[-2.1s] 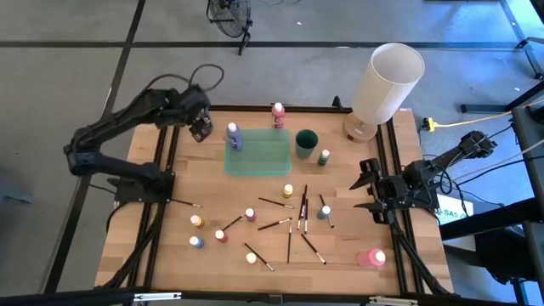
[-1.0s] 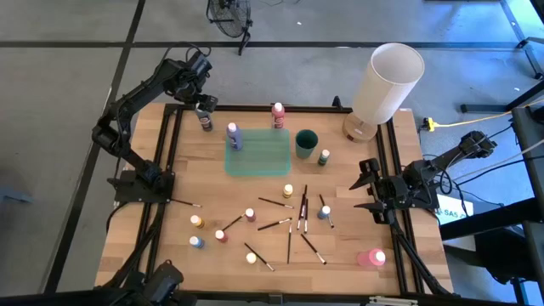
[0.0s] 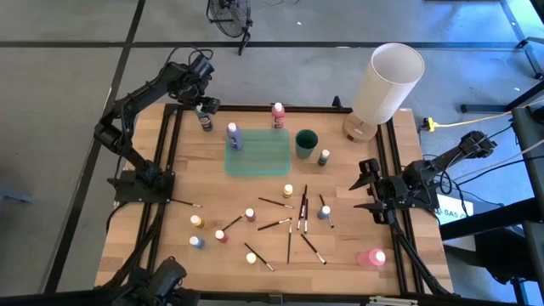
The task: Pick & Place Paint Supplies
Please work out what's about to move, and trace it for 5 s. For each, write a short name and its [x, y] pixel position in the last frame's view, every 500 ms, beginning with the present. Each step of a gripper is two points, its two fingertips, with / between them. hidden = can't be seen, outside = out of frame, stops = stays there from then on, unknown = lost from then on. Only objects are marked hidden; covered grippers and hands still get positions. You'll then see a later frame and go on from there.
large gray-blue paint bottle: [204, 118] [204, 118] [204, 118] [203, 117] [200, 111] [209, 114] [211, 108] [221, 111] [232, 134] [233, 144] [234, 146]
robot's left gripper: [194, 105]/[205, 110] [195, 105]/[206, 110] [197, 106]/[204, 109] [198, 106]/[203, 109] [195, 101]/[200, 105] [199, 104]/[204, 108] [197, 104]/[201, 109] [205, 100]/[208, 106] [219, 129]/[221, 136] [227, 134]/[228, 141] [227, 135]/[229, 142]

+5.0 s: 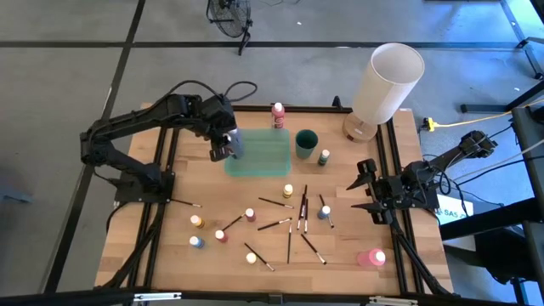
robot's left gripper: [227, 135]/[229, 142] [228, 138]/[230, 144] [229, 139]/[230, 144] [229, 140]/[229, 146] [229, 140]/[230, 146] [229, 140]/[230, 146] [230, 139]/[230, 146] [230, 138]/[231, 146] [229, 134]/[230, 143] [214, 138]/[215, 147] [198, 156]/[202, 163]

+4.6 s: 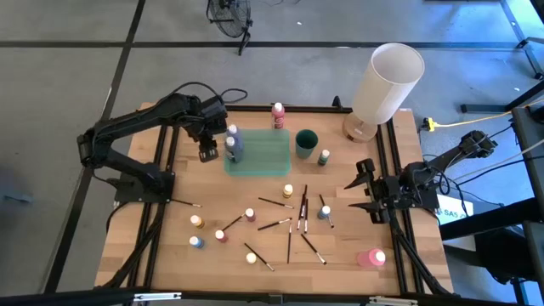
robot's left gripper: [211, 140]/[213, 149] [197, 158]/[202, 166] [193, 173]/[198, 180] [189, 185]/[194, 192] [193, 176]/[198, 183] [211, 163]/[215, 172] [216, 163]/[217, 172] [228, 170]/[228, 178] [233, 177]/[233, 185] stops
robot's right gripper: [349, 206]/[344, 190] [349, 206]/[344, 190] [349, 206]/[344, 190] [349, 204]/[345, 187] [349, 199]/[347, 182] [340, 192]/[339, 177] [333, 196]/[332, 182] [334, 200]/[334, 187] [332, 210]/[331, 198] [327, 215]/[328, 204] [324, 220]/[327, 204]

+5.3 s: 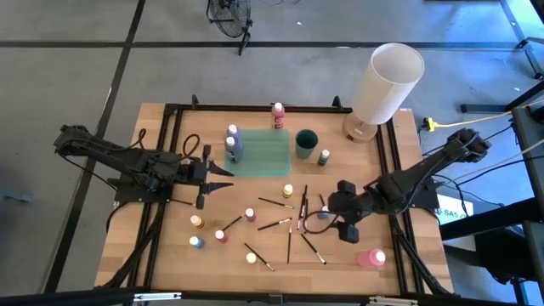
small blue paint bottle: [324, 212] [324, 212] [324, 212] [324, 212] [324, 212] [324, 212] [324, 212] hidden hidden hidden [309, 212]
robot's left gripper: [234, 176]/[233, 184] [234, 177]/[233, 185] [234, 177]/[233, 185] [234, 177]/[233, 185] [235, 165]/[235, 173] [235, 164]/[235, 172] [235, 164]/[235, 172] [235, 165]/[235, 173] [235, 165]/[235, 173] [235, 165]/[235, 172] [223, 148]/[224, 155]
robot's right gripper: [330, 227]/[330, 210] [327, 225]/[328, 209] [329, 215]/[330, 199] [328, 216]/[330, 200] [326, 216]/[327, 200] [325, 217]/[326, 201] [325, 217]/[326, 201] [324, 216]/[325, 202] [322, 216]/[322, 207] [318, 218]/[319, 210] [311, 212]/[312, 203]

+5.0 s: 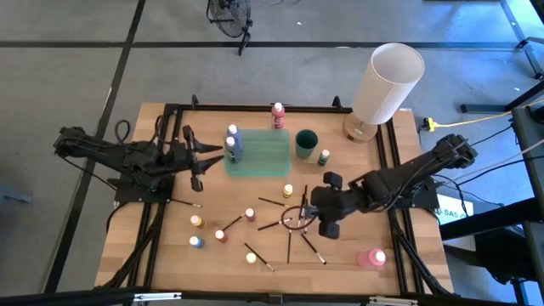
small blue paint bottle: [309, 212] [296, 178] [276, 165] [277, 164] [277, 164] [278, 163] hidden hidden hidden hidden hidden
robot's left gripper: [223, 148]/[224, 155] [214, 140]/[217, 147] [202, 134]/[204, 141] [196, 134]/[198, 140] [197, 135]/[199, 141] [199, 137]/[201, 144] stops
robot's right gripper: [311, 212]/[312, 203] [296, 181]/[298, 173] [276, 168]/[278, 161] [273, 166]/[276, 159] [276, 164]/[279, 158] [280, 166]/[283, 159] [283, 169]/[287, 163] [282, 172]/[286, 165] [280, 172]/[283, 165] stops

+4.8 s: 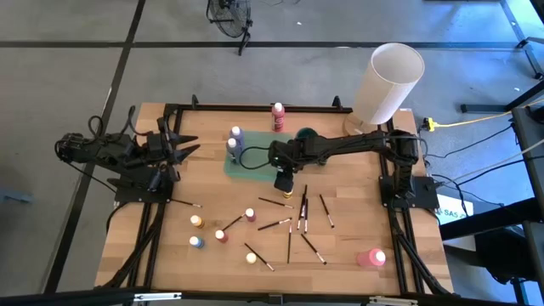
robot's right gripper: [279, 177]/[282, 167] [277, 170]/[281, 160] [277, 171]/[281, 155] [305, 206]/[310, 190] [316, 222]/[321, 205] [317, 227]/[322, 210] [319, 230]/[324, 212] [320, 233]/[328, 217] [326, 245]/[334, 228] [329, 252]/[339, 236] [329, 259]/[340, 244]

